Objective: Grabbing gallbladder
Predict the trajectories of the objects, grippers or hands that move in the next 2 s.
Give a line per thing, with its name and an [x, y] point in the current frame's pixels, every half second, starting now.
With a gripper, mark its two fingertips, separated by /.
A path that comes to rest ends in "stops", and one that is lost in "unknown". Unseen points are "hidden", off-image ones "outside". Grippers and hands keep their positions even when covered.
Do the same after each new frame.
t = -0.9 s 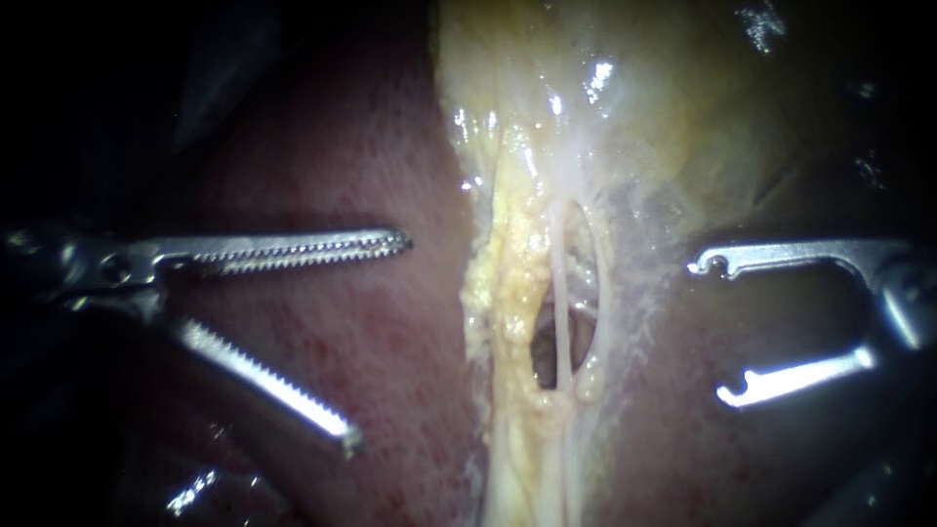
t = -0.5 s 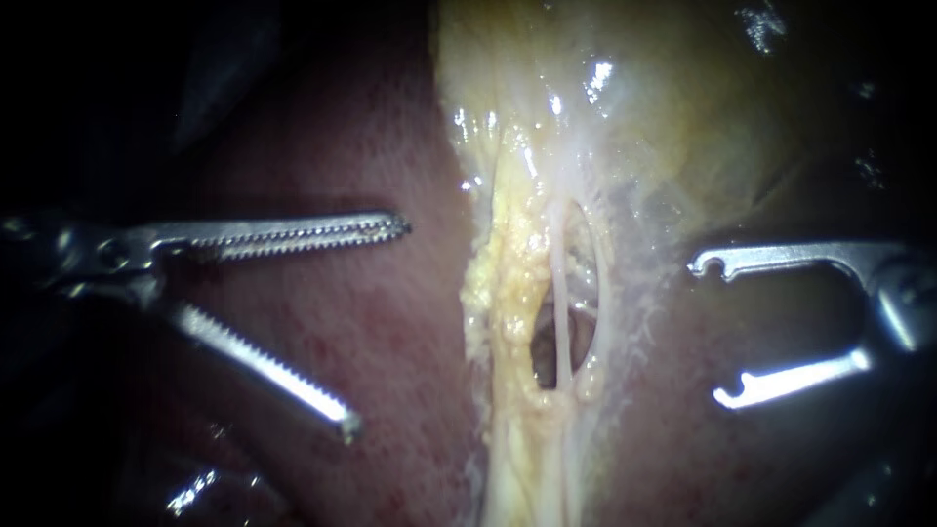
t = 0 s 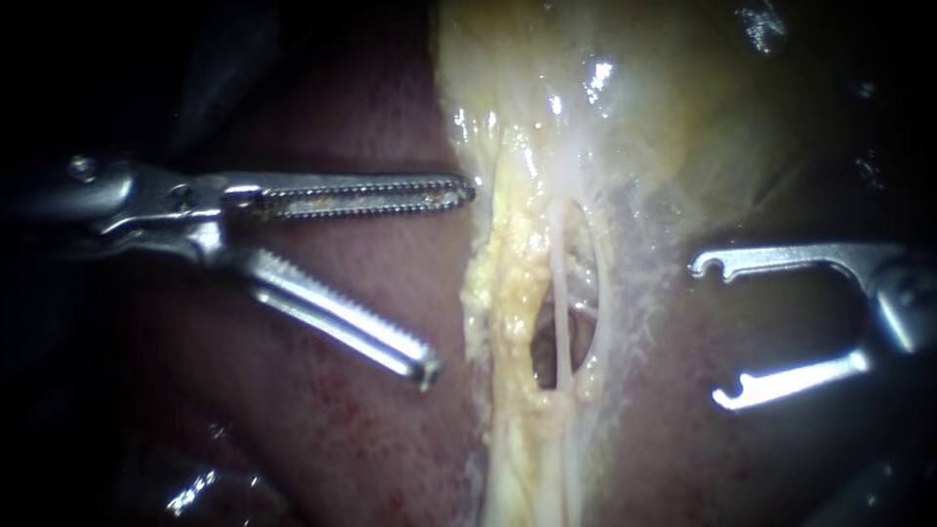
left gripper: [474, 190]/[433, 378] [482, 214]/[457, 351] [495, 237]/[478, 331] [509, 261]/[499, 312] [520, 280]/[515, 296]

